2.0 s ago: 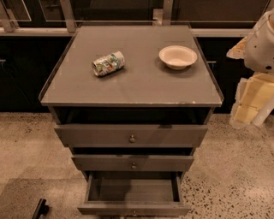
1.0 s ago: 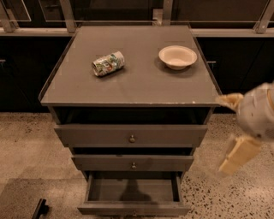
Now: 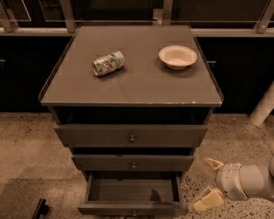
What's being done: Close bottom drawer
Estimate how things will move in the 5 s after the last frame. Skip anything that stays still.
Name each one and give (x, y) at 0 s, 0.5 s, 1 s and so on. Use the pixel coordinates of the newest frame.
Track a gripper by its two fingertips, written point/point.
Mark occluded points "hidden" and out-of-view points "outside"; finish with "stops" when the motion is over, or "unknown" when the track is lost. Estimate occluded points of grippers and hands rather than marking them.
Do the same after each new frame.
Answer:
robot gripper: (205, 159)/(192, 209) (203, 163)/(191, 212) (196, 173)/(185, 217) (189, 182)/(182, 217) (182, 188)/(176, 217) (178, 196)/(174, 210) (175, 201)/(175, 204) (170, 198)/(170, 202) (167, 201)/(167, 204) (163, 204)/(163, 207) (161, 208)/(161, 211)

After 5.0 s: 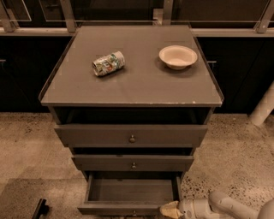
gray wooden drawer: (134, 194) (134, 194) (134, 194) (134, 193) (134, 191) (134, 190) (134, 188) (134, 187) (134, 186) (134, 184) (134, 183)
robot gripper: (161, 208)/(161, 211) (157, 210)/(157, 213) (154, 210)/(154, 213) (153, 209)/(153, 212) (153, 207)/(153, 211) (153, 206)/(153, 209) (154, 203)/(154, 207) (154, 202)/(154, 205) (155, 198)/(156, 202) (156, 195)/(157, 198) (158, 191)/(158, 194)

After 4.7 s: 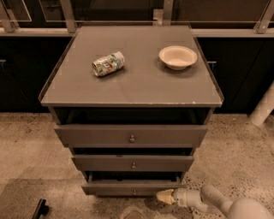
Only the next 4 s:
robot gripper: (157, 194)/(157, 197) (159, 190)/(159, 193) (161, 185)/(161, 189) (162, 182)/(162, 185) (163, 178)/(163, 182) (163, 176)/(164, 180) (168, 178)/(168, 182) (172, 182)/(172, 185) (170, 185)/(170, 188)

